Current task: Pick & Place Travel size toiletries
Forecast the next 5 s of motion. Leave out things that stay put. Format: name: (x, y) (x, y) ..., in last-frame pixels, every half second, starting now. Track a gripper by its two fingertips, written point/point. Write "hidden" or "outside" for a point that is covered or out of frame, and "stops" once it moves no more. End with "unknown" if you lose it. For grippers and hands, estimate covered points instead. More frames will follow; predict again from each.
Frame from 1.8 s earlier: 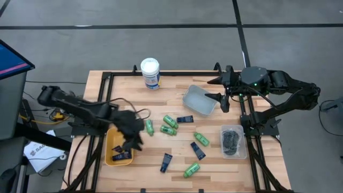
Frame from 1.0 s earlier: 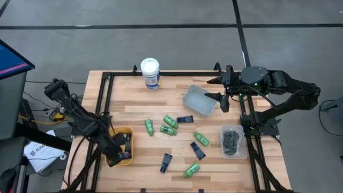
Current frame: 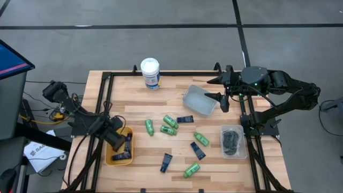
robot's left gripper: (113, 135)/(113, 135) (121, 136)/(121, 136) (140, 129)/(140, 129) (150, 123)/(151, 124) (161, 128)/(164, 132) (169, 131)/(171, 134) (171, 133)/(173, 136) (170, 145)/(171, 147) (173, 158)/(173, 158) (171, 155)/(171, 155) (169, 163)/(169, 163)
robot's right gripper: (205, 94)/(207, 83) (216, 87)/(217, 75) (247, 85)/(247, 73) (245, 95)/(244, 85) (248, 103)/(243, 94) (235, 118)/(229, 109) (229, 131)/(222, 124) (223, 136)/(220, 134) stops

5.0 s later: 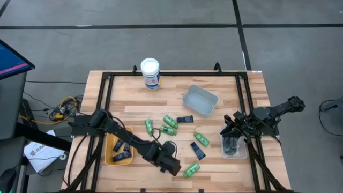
robot's left gripper: (169, 163)/(169, 163) (166, 164)/(171, 170) (164, 160)/(171, 167) (161, 162)/(168, 168) (159, 166)/(166, 172) (160, 166)/(163, 169) (165, 160)/(168, 162) (141, 145)/(145, 147) (117, 146)/(121, 148) (118, 146)/(122, 147) (119, 147)/(124, 148)

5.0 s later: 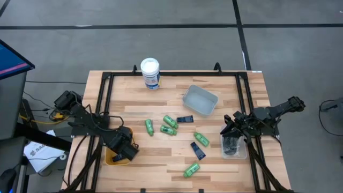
robot's left gripper: (119, 147)/(124, 148) (121, 149)/(129, 151) (157, 132)/(163, 135) (176, 113)/(180, 119) (184, 114)/(188, 124) (179, 111)/(182, 121) (178, 116)/(181, 125) (178, 116)/(180, 123) (179, 118)/(180, 123) stops

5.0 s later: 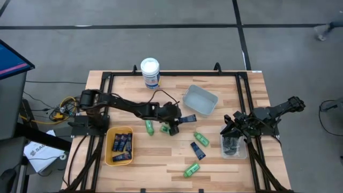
dark blue tube: (188, 119) (171, 122) (145, 137) (124, 150) (122, 152) stops
robot's left gripper: (181, 118)/(182, 122) (163, 122)/(164, 126) (133, 137)/(136, 140) (115, 150)/(118, 153) (109, 150)/(112, 153) (110, 148)/(115, 152) (134, 151)/(138, 156) (148, 150)/(149, 152) (150, 152)/(150, 152) (150, 144)/(151, 148) (141, 122)/(141, 128)
robot's right gripper: (222, 136)/(221, 134) (222, 136)/(221, 134) (222, 136)/(221, 134) (222, 136)/(221, 134) (222, 136)/(221, 134) (222, 136)/(221, 134) (222, 136)/(221, 134) (223, 135)/(221, 133) (230, 125)/(228, 125) (228, 119)/(226, 120) (216, 126)/(216, 124)

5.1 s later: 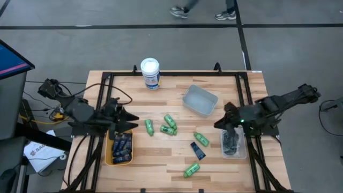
dark blue tube: (198, 151) (198, 151) hidden hidden hidden hidden (196, 151) (197, 150) (196, 150) (176, 139) (176, 135)
robot's left gripper: (139, 119)/(138, 125) (138, 117)/(137, 123) (138, 118)/(137, 124) (138, 118)/(137, 124) (138, 118)/(137, 124) (138, 117)/(137, 124) (138, 117)/(137, 124) (138, 117)/(137, 124) (138, 116)/(137, 123) (142, 118)/(142, 125) (158, 129)/(154, 140)
robot's right gripper: (214, 126)/(214, 125) (209, 142)/(212, 137) (201, 156)/(206, 146) (197, 157)/(203, 148) (195, 155)/(201, 147) (190, 148)/(197, 140) (192, 150)/(198, 143) (192, 148)/(197, 143) (191, 148)/(193, 144) (171, 136)/(173, 132) (169, 128)/(168, 123)

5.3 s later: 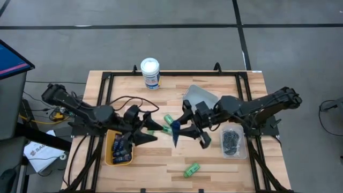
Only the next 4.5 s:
dark blue tube: (176, 133) (176, 133) (176, 133) (177, 132) (181, 126) (184, 121) (187, 121) (186, 115) (179, 117) (177, 113)
robot's left gripper: (163, 129)/(157, 138) (174, 135)/(165, 143) (175, 138)/(166, 143) (174, 137)/(168, 140) (172, 140)/(169, 141) (173, 136)/(168, 137) (176, 118)/(170, 118) (177, 115)/(171, 112) (177, 112)/(170, 110) (176, 115)/(170, 113)
robot's right gripper: (174, 133)/(171, 126) (178, 133)/(174, 126) (178, 134)/(174, 126) (177, 135)/(173, 128) (177, 133)/(173, 126) (185, 122)/(182, 114) (188, 125)/(187, 116) (186, 119)/(184, 110) (178, 122)/(176, 113) (178, 117)/(177, 109)

